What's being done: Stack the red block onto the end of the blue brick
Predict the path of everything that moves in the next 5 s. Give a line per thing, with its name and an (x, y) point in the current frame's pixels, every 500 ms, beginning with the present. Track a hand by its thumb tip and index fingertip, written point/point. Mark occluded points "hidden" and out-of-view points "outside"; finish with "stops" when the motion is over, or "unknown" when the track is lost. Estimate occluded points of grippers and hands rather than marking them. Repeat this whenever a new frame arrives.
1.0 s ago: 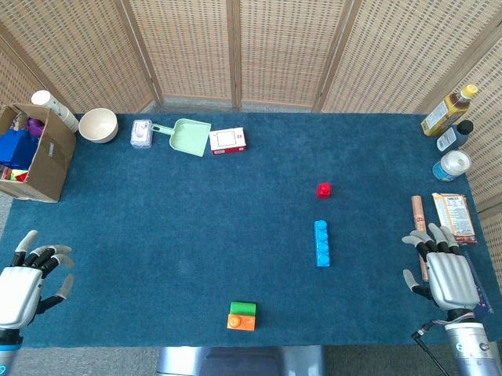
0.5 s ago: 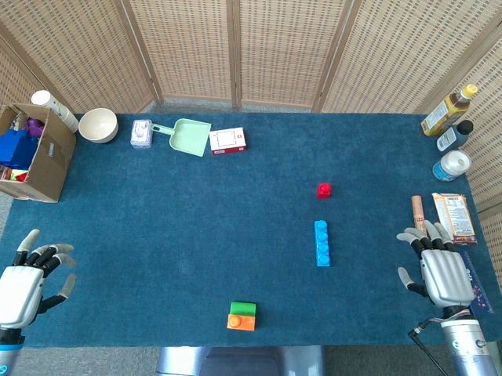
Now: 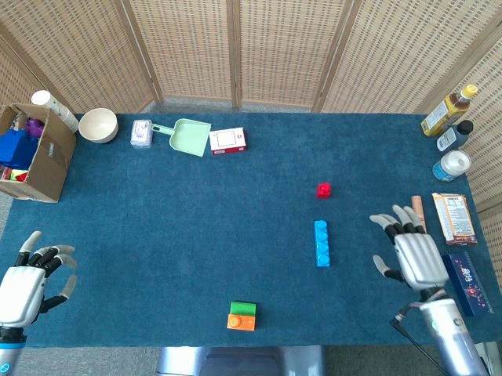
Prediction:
small red block: (323, 190) (323, 190) (323, 190) (323, 190) (323, 190) (323, 190) (322, 190) (322, 188) (318, 191) (324, 201) (332, 215)
left robot hand: (74, 276)/(76, 266) (76, 272)/(78, 262) (80, 268)/(82, 259) (81, 266)/(82, 258) (78, 269)/(79, 261) (74, 271)/(75, 263) (70, 272)/(72, 264) (65, 274)/(66, 265) (62, 274)/(63, 265) (65, 275)/(67, 267) (68, 276)/(70, 267)
right robot hand: (375, 257)/(371, 218) (342, 220)/(335, 186) (326, 197)/(320, 168) (322, 202)/(318, 175) (323, 202)/(320, 177) (321, 200)/(320, 181) (321, 197)/(321, 183) (319, 195)/(320, 183) (315, 198)/(316, 184) (321, 208)/(322, 194) (329, 222)/(329, 208)

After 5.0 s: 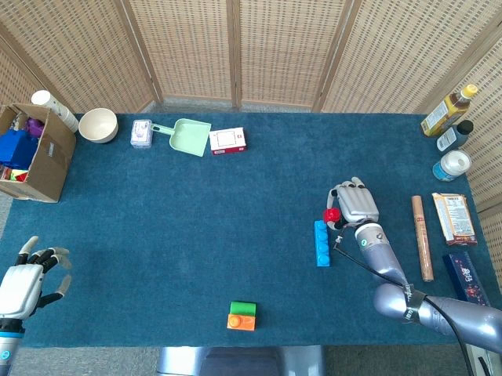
small red block: (332, 215) (329, 220) (327, 222) (324, 222) (325, 222) (325, 225) (325, 227) (327, 230) stops
long blue brick: (322, 244) (322, 244) (322, 244) (322, 244) (322, 245) (322, 247) (323, 249) (324, 252) stops
right robot hand: (329, 222)/(329, 208) (326, 227)/(325, 213) (325, 230)/(324, 215) (322, 229)/(321, 215) (322, 230)/(322, 215) (323, 232)/(322, 218) (324, 234)/(322, 220) (325, 237)/(324, 223) (327, 239)/(326, 222) (332, 236)/(328, 207) (342, 216)/(341, 193)

